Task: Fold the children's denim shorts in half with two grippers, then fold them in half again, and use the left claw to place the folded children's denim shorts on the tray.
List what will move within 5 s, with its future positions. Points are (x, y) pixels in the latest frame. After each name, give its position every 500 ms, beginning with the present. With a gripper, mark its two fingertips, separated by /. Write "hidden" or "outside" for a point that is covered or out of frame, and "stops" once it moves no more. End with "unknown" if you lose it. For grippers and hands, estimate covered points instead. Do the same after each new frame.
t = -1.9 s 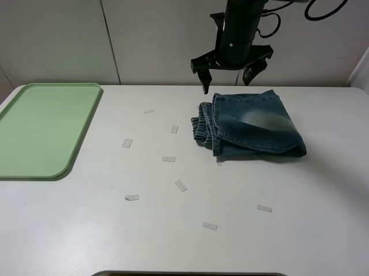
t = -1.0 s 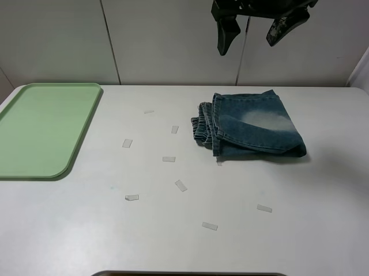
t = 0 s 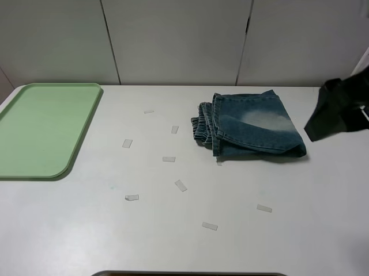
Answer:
left gripper: outside outside outside outside outside outside outside outside outside (0, 118)/(26, 113) (69, 110)/(115, 111)

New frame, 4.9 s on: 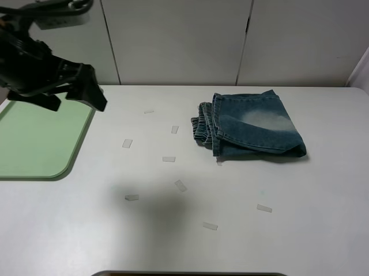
folded denim shorts: (249, 125) (249, 125) (249, 125) (249, 125) (249, 125) (249, 125) (248, 126) (247, 127) (240, 129) (216, 130) (191, 131)
left gripper: (57, 109)/(104, 109) (128, 120)/(172, 121) (162, 131)/(205, 131) (182, 136)/(222, 133) (190, 140)/(227, 136) (196, 139)/(228, 135) (199, 141)/(222, 137) (202, 142)/(216, 139) (199, 140)/(205, 138) (173, 131)/(180, 130) (148, 122)/(155, 122)

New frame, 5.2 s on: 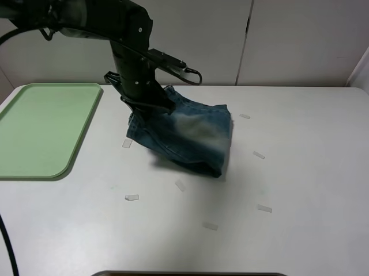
folded denim shorts: (183, 131) (148, 122) (114, 116) (84, 109) (60, 106) (42, 107) (40, 110) (39, 112) stops
left gripper: (140, 120)/(146, 119) (106, 107)/(113, 107) (71, 101)/(77, 101) (39, 98)/(46, 98) (16, 100)/(22, 100) (0, 102)/(6, 102) (0, 101)/(14, 100) (0, 100)/(21, 98) (0, 100)/(25, 98) (0, 92)/(18, 89) (0, 66)/(4, 59)

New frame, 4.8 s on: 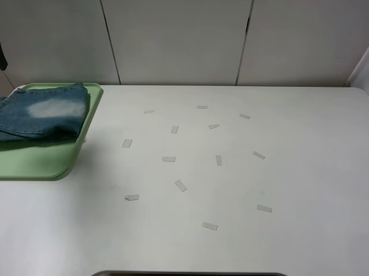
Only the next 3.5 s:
left gripper: (0, 75)/(5, 69) (0, 47)/(4, 40) outside outside outside outside outside outside

